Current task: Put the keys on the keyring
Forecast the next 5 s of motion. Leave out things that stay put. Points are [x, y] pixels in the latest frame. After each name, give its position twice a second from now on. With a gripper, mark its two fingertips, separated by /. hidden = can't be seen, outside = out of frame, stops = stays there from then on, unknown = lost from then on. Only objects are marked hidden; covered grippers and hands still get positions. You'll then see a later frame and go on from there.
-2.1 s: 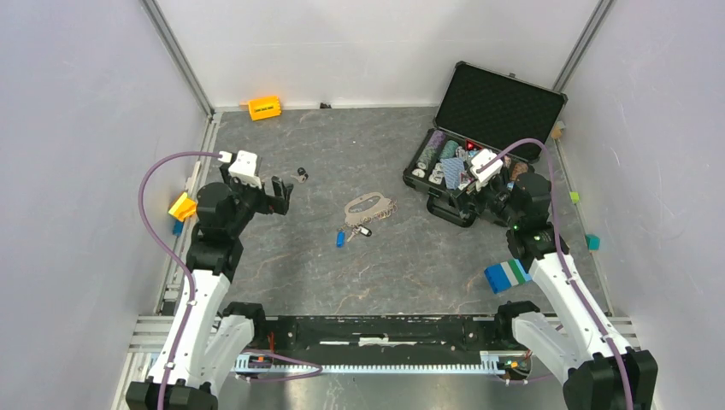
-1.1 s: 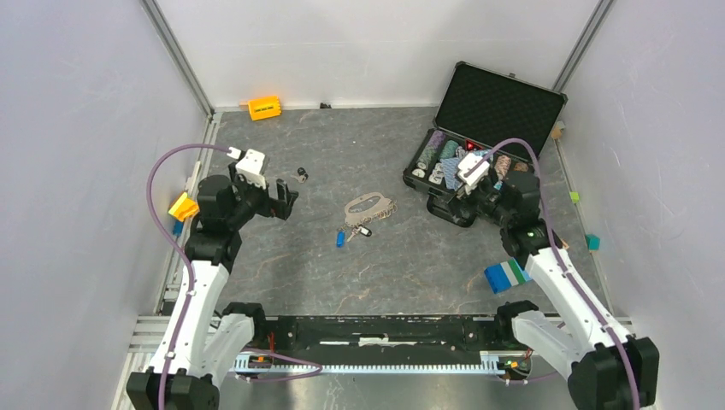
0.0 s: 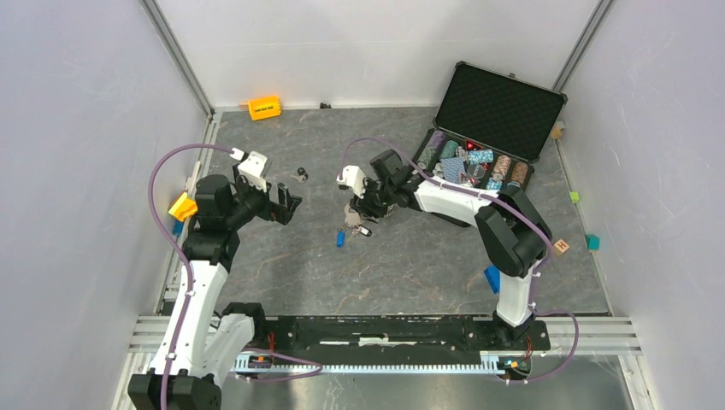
metal keyring plate: [369, 208] [369, 208] [369, 208] [369, 208] [369, 209] [370, 207] [371, 202] [372, 212] [368, 216] [372, 228] [383, 236]
key with blue tag: [341, 238] [341, 238] [341, 238] [341, 238] [341, 237] [344, 232] [359, 219] [382, 237] [373, 234] hidden hidden
robot's left gripper: [272, 185]/[300, 197] [272, 185]/[300, 197] [273, 185]/[300, 197] [272, 185]/[300, 197] [272, 184]/[300, 197] [274, 184]/[301, 198] [303, 193]/[318, 211] [342, 186]/[350, 208] [351, 196]/[356, 217] [351, 198]/[356, 219] [346, 200]/[352, 224]
robot's right gripper: [361, 218]/[364, 205] [367, 218]/[369, 207] [362, 213]/[364, 205] [363, 221]/[364, 216] [362, 218]/[362, 217] [361, 215]/[361, 215] [361, 191]/[361, 191] [365, 203]/[365, 203] [363, 206]/[363, 206] [364, 208]/[364, 208] [395, 229]/[395, 229]

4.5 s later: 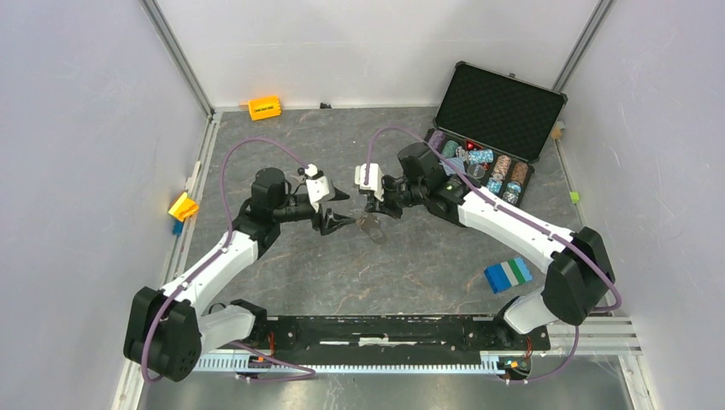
metal keyring plate: [372, 229] [384, 236] [396, 244] [399, 246] [399, 246] [399, 246] [399, 246] [398, 245] [398, 242] stops
robot's left gripper: [350, 198]/[356, 219] [346, 201]/[352, 225] [343, 202]/[350, 228] [339, 202]/[347, 229] [334, 207]/[343, 235] stops
robot's right gripper: [366, 209]/[366, 209] [400, 231]/[400, 231] [417, 250]/[418, 243] [399, 219]/[401, 210] [389, 220]/[391, 212] [401, 227]/[403, 218] [398, 222]/[399, 214] [388, 222]/[389, 215] [387, 218]/[388, 216] [386, 213]/[386, 213] [379, 206]/[380, 202]

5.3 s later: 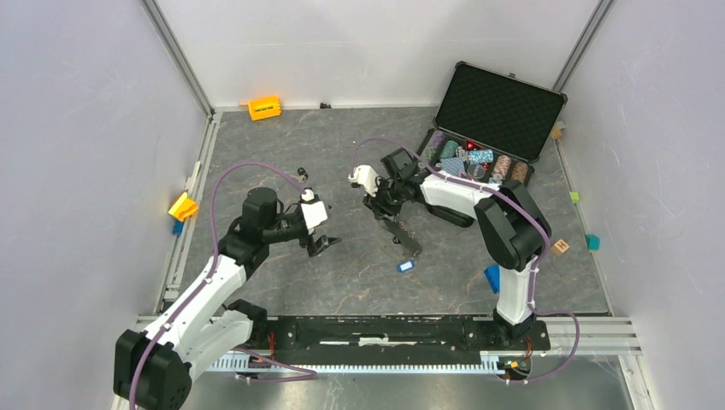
robot's right gripper: [377, 217]/[381, 207] [381, 215]/[385, 207] [383, 212]/[383, 212] [384, 207]/[385, 203] [387, 211]/[388, 205] [395, 224]/[396, 216] [395, 223]/[395, 216] [397, 219]/[397, 219] [402, 221]/[402, 221] [404, 248]/[404, 244] [404, 236]/[404, 231]

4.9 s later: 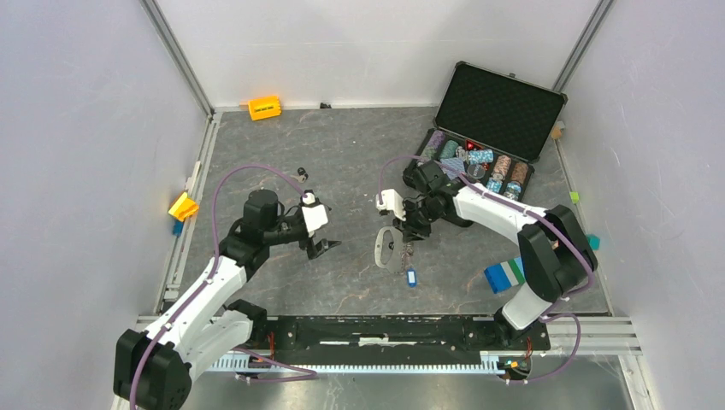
metal keyring plate: [391, 248] [391, 248] [391, 248] [391, 248] [391, 248] [391, 248] [392, 248] [392, 248] [391, 248] [385, 242] [374, 242]
key with blue tag: [411, 276] [411, 276] [411, 276] [411, 276] [411, 276] [411, 276] [411, 276] [411, 276] [411, 276] [410, 276] [397, 273]
robot's left gripper: [332, 210]/[341, 241] [332, 211]/[341, 241] [332, 211]/[341, 241] [332, 211]/[341, 242] [332, 211]/[341, 242] [332, 211]/[341, 242] [332, 211]/[340, 242] [332, 211]/[340, 242] [332, 212]/[340, 243] [333, 213]/[341, 244] [352, 198]/[355, 228]
robot's right gripper: [403, 240]/[403, 235] [411, 232]/[411, 228] [412, 229]/[412, 225] [413, 229]/[413, 225] [417, 237]/[416, 234] [415, 237]/[414, 233] [411, 236]/[410, 230] [411, 233]/[410, 226] [406, 231]/[405, 225] [402, 228]/[402, 228] [386, 222]/[386, 222]

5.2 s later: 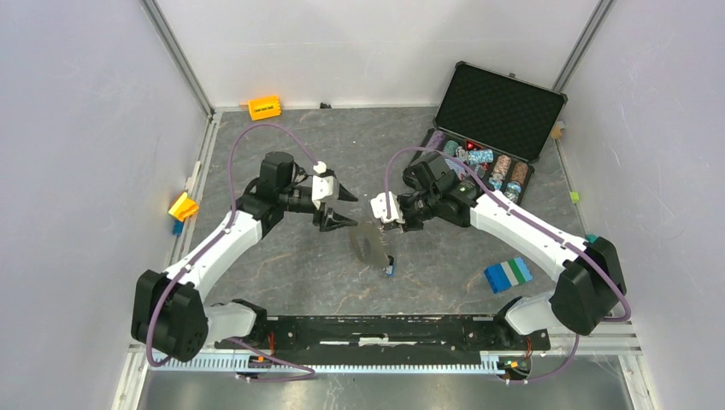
metal keyring plate: [368, 246] [369, 252] [368, 257] [366, 261] [363, 258] [366, 257] [367, 257] [367, 255] [368, 247] stops
key with blue tag: [389, 271] [389, 273] [390, 275] [391, 273] [369, 288] [367, 287] [367, 287] [369, 286] [385, 276] [393, 272] hidden
key with black tag: [390, 261] [391, 263] [390, 265] [388, 266] [383, 281] [386, 282] [386, 282] [387, 281] hidden hidden hidden
robot's left gripper: [358, 201]/[358, 223] [361, 215]/[355, 233] [367, 236]/[359, 249] [363, 243]/[363, 243] [360, 240]/[360, 240] [360, 241]/[360, 241] [361, 240]/[361, 240] [360, 240]/[360, 240] [360, 221]/[360, 221] [360, 219]/[360, 219] [360, 226]/[360, 226]
robot's right gripper: [384, 227]/[384, 227] [383, 236]/[383, 236] [380, 241]/[380, 241] [381, 246]/[381, 246] [387, 249]/[381, 234] [380, 253]/[376, 241] [378, 258]/[375, 249] [383, 255]/[380, 245] [385, 240]/[383, 229] [381, 234]/[381, 226] [370, 225]/[369, 217]

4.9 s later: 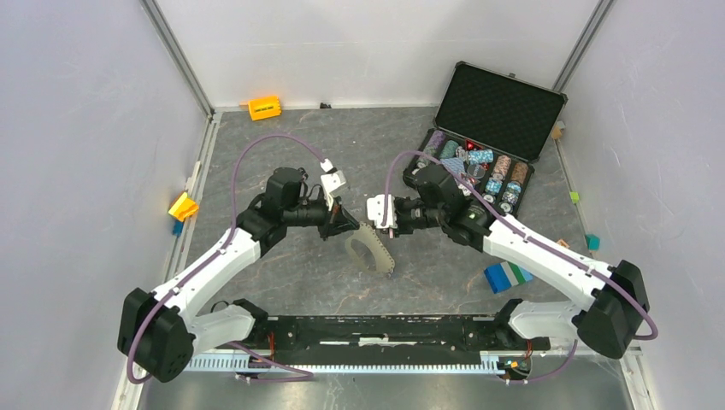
metal keyring plate: [369, 249] [370, 255] [372, 253] [362, 236] [365, 238] [366, 239] [368, 239] [367, 238] [364, 242] stops
key with blue tag: hidden [391, 274] [393, 269] [371, 245] [375, 254] stops
key with black tag: hidden hidden hidden hidden [361, 255] [356, 240] stops

